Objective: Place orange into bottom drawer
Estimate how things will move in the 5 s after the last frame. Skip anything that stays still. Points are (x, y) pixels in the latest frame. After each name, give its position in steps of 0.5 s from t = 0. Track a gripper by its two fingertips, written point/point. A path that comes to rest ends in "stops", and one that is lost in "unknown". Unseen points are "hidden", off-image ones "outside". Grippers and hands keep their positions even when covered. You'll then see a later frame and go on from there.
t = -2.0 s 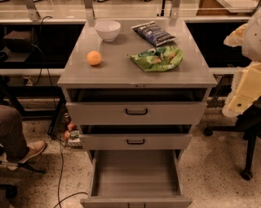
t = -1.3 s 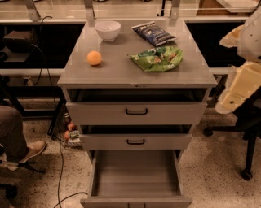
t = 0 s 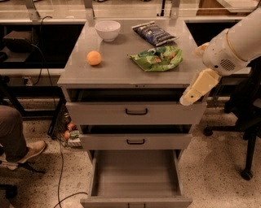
robot gripper: (184, 102)/(195, 52) (161, 82)/(177, 37) (145, 66)/(162, 27) (132, 59)/(149, 22) (127, 61)/(144, 23) (114, 61)/(132, 26) (101, 61)/(119, 30) (93, 63)/(111, 35) (90, 66)/(105, 40) (87, 68)/(101, 43) (85, 70)/(98, 46)

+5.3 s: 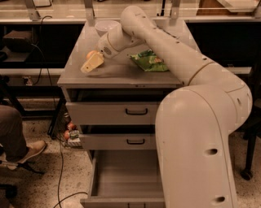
orange: (94, 58) (96, 57) (102, 55) (114, 57) (119, 57) (126, 76) (132, 99) (135, 116) (136, 124) (134, 136) (127, 147)
robot gripper: (83, 71)/(97, 47) (87, 66)/(94, 52) (95, 61)/(100, 50) (107, 64)/(112, 52) (112, 65)/(117, 52) (120, 85)/(123, 73) (126, 108)/(128, 97) (129, 124)/(131, 114) (128, 130)/(133, 122) (125, 140)/(133, 134) (119, 150)/(127, 145)

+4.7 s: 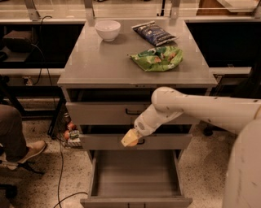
orange: (132, 141) (127, 148) (127, 151) (129, 156) (132, 166) (133, 173) (132, 175) (130, 178) (130, 181) (128, 183) (127, 186)
robot gripper: (123, 144)/(131, 139) (119, 151)/(127, 146) (119, 154)/(127, 149) (121, 159)/(129, 154) (124, 168)/(132, 164) (125, 174)/(134, 171) (124, 176)/(133, 173) (123, 179)/(132, 177) (123, 181)/(131, 179) (122, 183)/(129, 181) (119, 185)/(130, 182)

